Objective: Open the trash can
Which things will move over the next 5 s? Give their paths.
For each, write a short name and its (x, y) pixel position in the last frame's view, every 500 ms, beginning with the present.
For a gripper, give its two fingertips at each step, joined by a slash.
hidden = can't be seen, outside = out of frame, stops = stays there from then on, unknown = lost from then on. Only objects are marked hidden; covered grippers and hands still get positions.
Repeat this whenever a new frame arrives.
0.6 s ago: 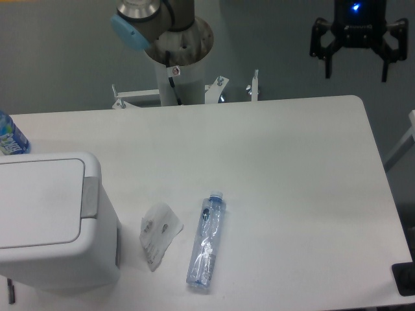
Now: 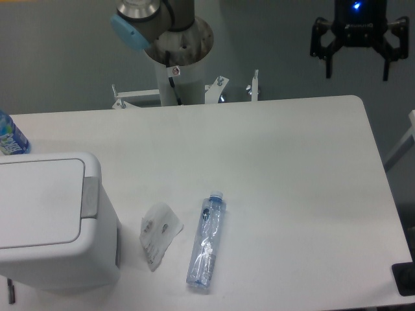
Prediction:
gripper: (385, 76)/(332, 75) (383, 77)/(330, 80) (352, 97)/(299, 104) (273, 133)/(222, 140) (204, 171)/(154, 174) (165, 191)/(112, 191) (146, 201)/(94, 199) (142, 203)/(90, 201) stops

